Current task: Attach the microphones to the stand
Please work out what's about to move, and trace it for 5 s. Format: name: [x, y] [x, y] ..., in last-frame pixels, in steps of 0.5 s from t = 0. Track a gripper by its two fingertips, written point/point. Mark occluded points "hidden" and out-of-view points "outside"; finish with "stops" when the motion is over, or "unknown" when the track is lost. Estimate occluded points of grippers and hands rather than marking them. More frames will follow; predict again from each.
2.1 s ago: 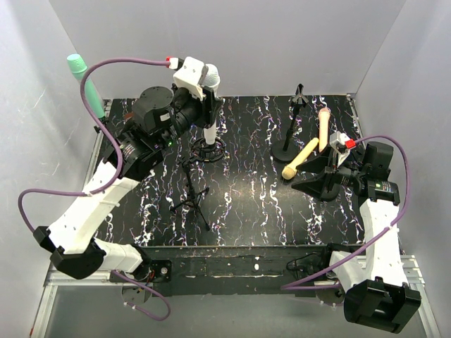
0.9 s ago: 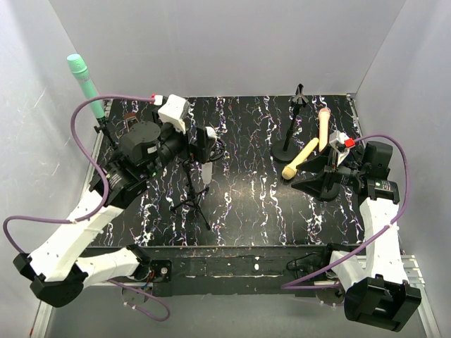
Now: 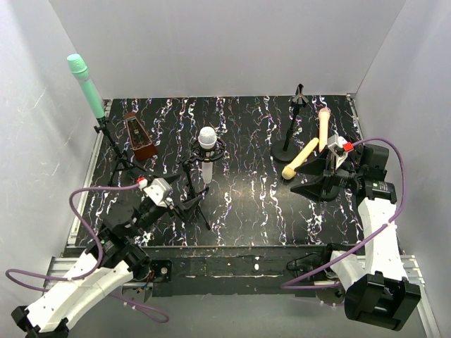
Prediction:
white microphone: [207, 154] [207, 154] [207, 154] [203, 132] [193, 97] [194, 89] stops
black tripod stand with ring mount: [195, 181] [195, 181] [195, 181] [191, 161] [184, 125] [183, 117] stops
robot's left gripper: [183, 175]/[203, 195] [194, 170]/[211, 187] [192, 168]/[197, 172] [194, 152]/[195, 153] [184, 111]/[185, 111] [185, 104]/[186, 104] [181, 106]/[182, 107] [177, 111]/[185, 115] [161, 110]/[181, 119] [156, 137]/[178, 147] [168, 161]/[187, 168]
robot's right gripper: [291, 187]/[295, 169] [291, 187]/[295, 169] [291, 187]/[294, 169] [291, 187]/[294, 169] [291, 188]/[294, 169] [291, 188]/[294, 170] [291, 188]/[294, 170] [291, 188]/[294, 169] [290, 190]/[295, 171] [294, 190]/[303, 169] [305, 172]/[323, 158]

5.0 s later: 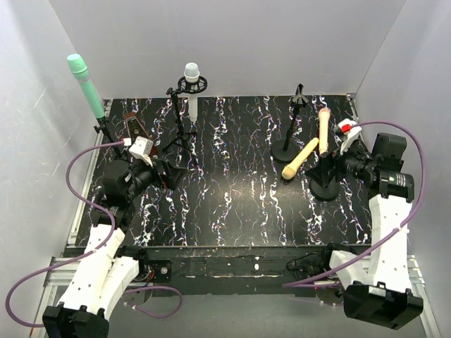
black round-base microphone stand: [332, 175] [332, 175] [332, 175] [332, 175] [331, 176] [325, 180] [284, 178] [256, 175] [256, 180] stops
robot's right gripper: [305, 171]/[324, 157] [308, 164]/[324, 149] [335, 149]/[364, 139] [340, 148]/[360, 140] [343, 148]/[347, 146] [335, 153]/[338, 150] [281, 172]/[281, 168] [257, 156]/[256, 152] [256, 161]/[255, 148] [282, 161]/[285, 140] [306, 152]/[320, 152]

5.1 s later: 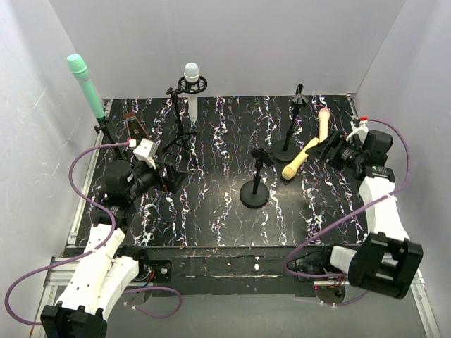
yellow microphone: [300, 159] [300, 159] [300, 159] [302, 161] [304, 164] [308, 170] [319, 162] [314, 139] [306, 142] [304, 143] [280, 172]
robot's left gripper: [169, 164]/[189, 173] [169, 164]/[189, 173] [170, 165]/[189, 173] [170, 165]/[189, 173] [169, 165]/[189, 173] [181, 163]/[196, 175] [201, 165]/[207, 176] [270, 154]/[279, 166] [299, 157]/[314, 167] [310, 156]/[314, 158] [273, 171]/[278, 175]
robot's right gripper: [307, 150]/[319, 156] [304, 144]/[316, 157] [300, 152]/[313, 163] [301, 156]/[312, 163] [300, 162]/[308, 166] [298, 165]/[305, 168] [319, 161]/[327, 161] [300, 136]/[305, 134] [297, 141]/[300, 138] [296, 143]/[299, 140] [295, 164]/[303, 146]

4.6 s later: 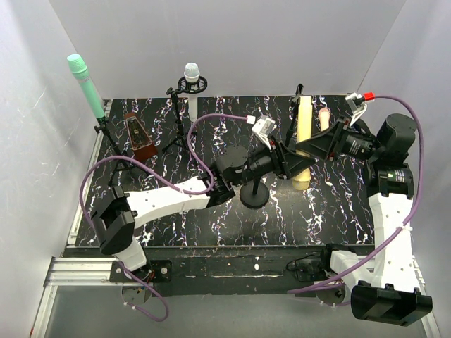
yellow microphone: [304, 144] [271, 181] [239, 219] [238, 229] [239, 233] [245, 232] [251, 214] [251, 176] [246, 163] stops
robot's left gripper: [309, 158]/[314, 161] [255, 179]/[258, 184] [236, 232]/[239, 234] [236, 243]/[238, 242] [240, 243]/[242, 241] [236, 232]/[241, 228] [199, 183]/[205, 202] [214, 168]/[218, 187] [244, 164]/[250, 181] [243, 152]/[248, 159] [246, 151]/[248, 154]
robot's right gripper: [296, 145]/[299, 141] [295, 172]/[302, 151] [288, 207]/[287, 177] [273, 234]/[261, 210] [259, 240]/[247, 224] [260, 243]/[254, 235] [264, 228]/[260, 217] [255, 190]/[254, 183] [249, 182]/[248, 177] [249, 183]/[248, 178] [249, 186]/[248, 180]

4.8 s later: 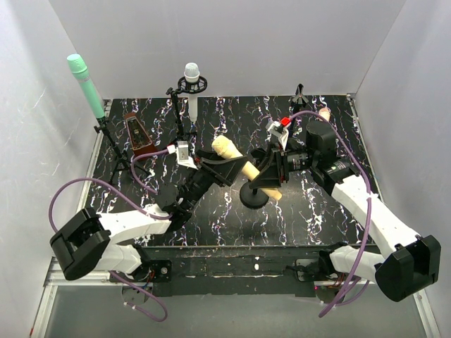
yellow microphone: [245, 167] [243, 163] [240, 159] [241, 153] [244, 146] [245, 143] [245, 142] [245, 143] [239, 150] [210, 150] [243, 163]
robot's left gripper: [243, 150]/[247, 156] [242, 149]/[245, 153] [245, 141]/[248, 147] [259, 160]/[263, 172] [266, 166]/[269, 177] [266, 165]/[271, 174] [264, 162]/[270, 173] [266, 160]/[270, 169] [262, 163]/[265, 168] [226, 165]/[229, 172] [238, 184]/[241, 190]
robot's right gripper: [249, 185]/[248, 180] [251, 192]/[249, 183] [253, 196]/[251, 190] [255, 195]/[252, 189] [255, 188]/[253, 184] [255, 187]/[253, 183] [255, 187]/[253, 183] [255, 187]/[253, 183] [259, 193]/[254, 182] [275, 199]/[275, 174] [278, 180]/[281, 155]

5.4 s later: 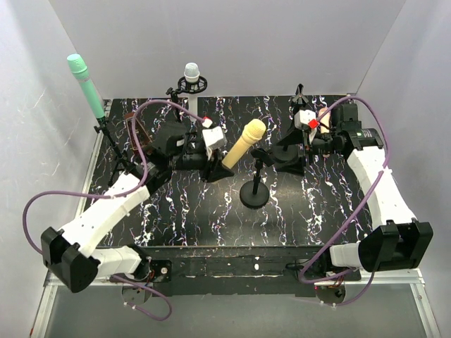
yellow microphone: [240, 149] [244, 144] [246, 144] [253, 150] [255, 151] [255, 151] [256, 151] [257, 150] [257, 149] stops
robot's left gripper: [233, 166]/[235, 172] [238, 158]/[239, 163] [241, 162]/[241, 167] [248, 169]/[248, 174] [249, 169]/[249, 173] [248, 169]/[248, 174] [249, 168]/[249, 172] [249, 169]/[250, 173] [249, 167]/[250, 171] [242, 156]/[249, 171] [237, 154]/[242, 176]
robot's right gripper: [275, 169]/[275, 145] [267, 169]/[265, 149] [264, 165]/[263, 159] [264, 165]/[262, 157] [264, 164]/[263, 156] [264, 166]/[262, 157] [266, 172]/[262, 156] [265, 165]/[264, 159] [267, 172]/[262, 154] [269, 173]/[264, 156] [271, 174]/[266, 157]

